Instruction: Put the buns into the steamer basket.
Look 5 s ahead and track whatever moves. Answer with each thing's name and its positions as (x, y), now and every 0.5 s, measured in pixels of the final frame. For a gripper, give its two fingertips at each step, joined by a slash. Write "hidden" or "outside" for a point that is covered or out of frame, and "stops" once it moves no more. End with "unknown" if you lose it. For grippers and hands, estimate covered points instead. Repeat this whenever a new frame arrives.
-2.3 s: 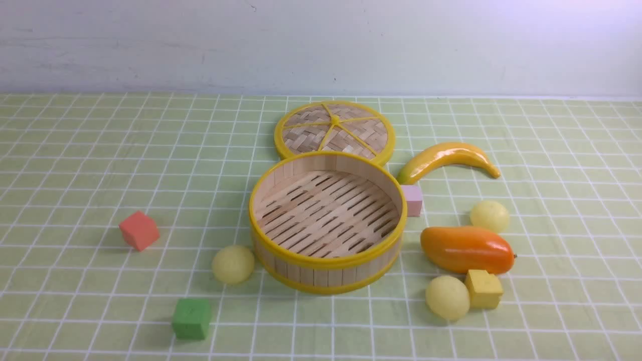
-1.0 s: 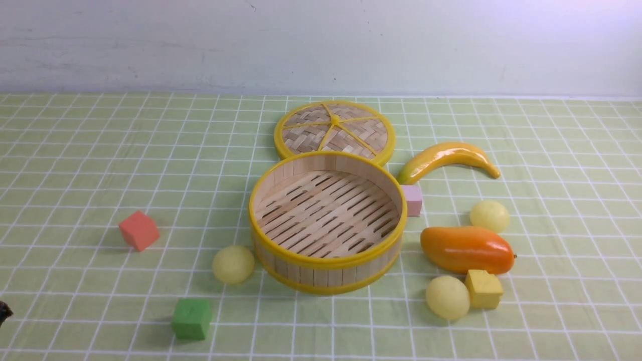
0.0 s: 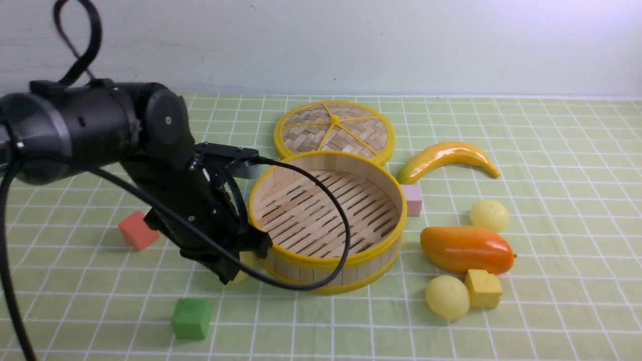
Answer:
pale yellow bun: (234, 265) (233, 267) (232, 268) (228, 260) (280, 214) (293, 216) stops
robot's left gripper: (235, 273)/(235, 273) (224, 250)/(243, 260) (229, 253)/(246, 263) (233, 259)/(233, 259) (290, 177)/(290, 177) (281, 205)/(306, 215) (291, 162)/(291, 162) (155, 335)/(155, 335) outside stops
robot's right gripper: outside outside outside outside outside outside outside outside (557, 297)/(577, 296) (442, 293)/(464, 288) (432, 291)/(453, 287)

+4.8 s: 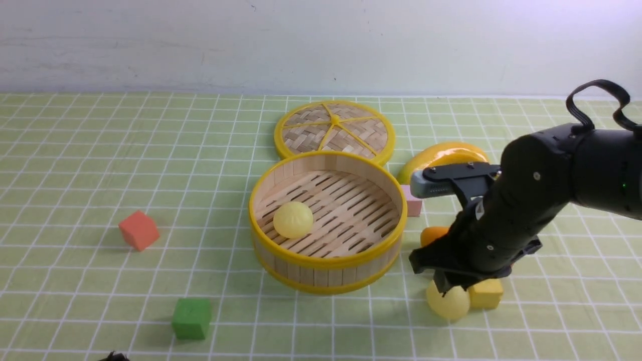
pale yellow bun: (447, 298) (449, 295) (437, 276) (367, 212) (355, 236) stops
pale yellow bun: (490, 217) hidden hidden (490, 217) (490, 217) (490, 217) (490, 217) (473, 204) (389, 178) (337, 198) (333, 197)
robot's right gripper: (435, 285)/(456, 281) (437, 288)/(455, 286) (451, 274)/(452, 274) (362, 201)/(364, 201) (360, 206)/(389, 195) (488, 201)/(513, 201) (479, 203)/(502, 205) (492, 204)/(493, 204) (360, 159)/(362, 159) (329, 184)/(350, 183) (454, 195)/(459, 194)

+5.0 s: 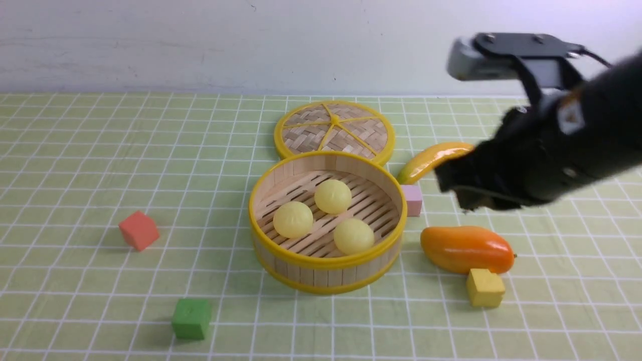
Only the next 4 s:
robot's left gripper: outside outside outside outside outside (93, 328)/(100, 334) outside outside outside
robot's right gripper: (454, 195)/(459, 194) outside outside outside stops

